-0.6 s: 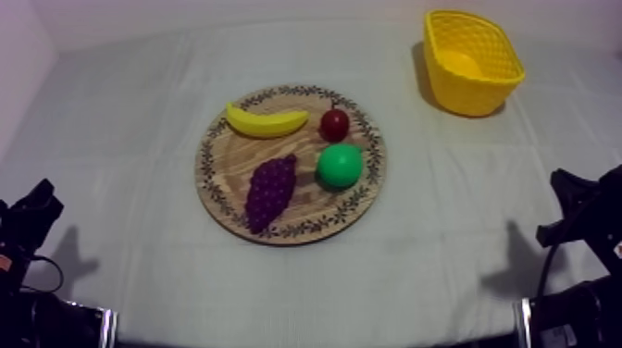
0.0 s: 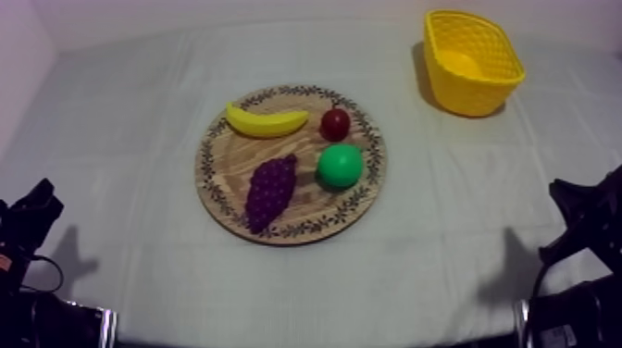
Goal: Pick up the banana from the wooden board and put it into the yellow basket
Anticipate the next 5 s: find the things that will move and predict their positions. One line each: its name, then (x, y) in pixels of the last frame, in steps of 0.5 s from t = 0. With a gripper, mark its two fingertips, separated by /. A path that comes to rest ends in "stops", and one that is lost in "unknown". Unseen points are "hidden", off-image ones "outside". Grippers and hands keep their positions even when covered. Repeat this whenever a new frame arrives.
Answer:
yellow banana: (266, 122) (266, 122) (266, 122) (266, 122) (266, 122) (266, 122) (266, 122) (266, 122) (267, 123) (268, 115) (301, 72)
robot's right gripper: (553, 186)/(554, 185) (551, 129)/(552, 127) (457, 42)/(458, 39) (334, 22)/(335, 18) (295, 55)/(297, 49) (287, 91)/(299, 38) (281, 108)/(292, 60) (271, 125)/(281, 83) (263, 142)/(270, 103) (268, 138)/(271, 117) (286, 88)/(291, 66)

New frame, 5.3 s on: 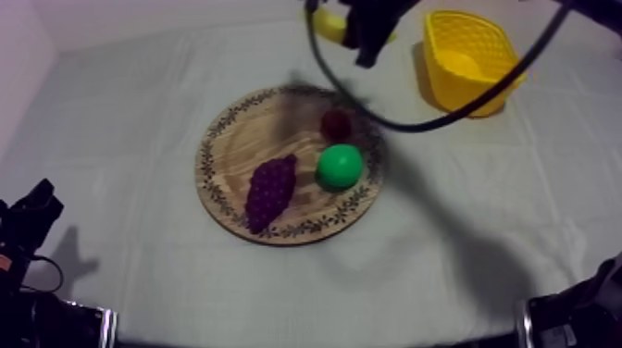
yellow banana: (350, 30) (461, 2) (497, 25) (484, 41) (472, 57) (465, 67) stops
robot's right gripper: (349, 46)/(355, 24) (457, 12)/outside (489, 36)/(498, 21) (480, 53)/(489, 39) (471, 54)/(485, 34) (497, 34)/(499, 33) (536, 66)/(536, 65) (544, 146)/(545, 146) (554, 184)/(555, 183) (566, 182)/(566, 182) (567, 175)/(568, 175)

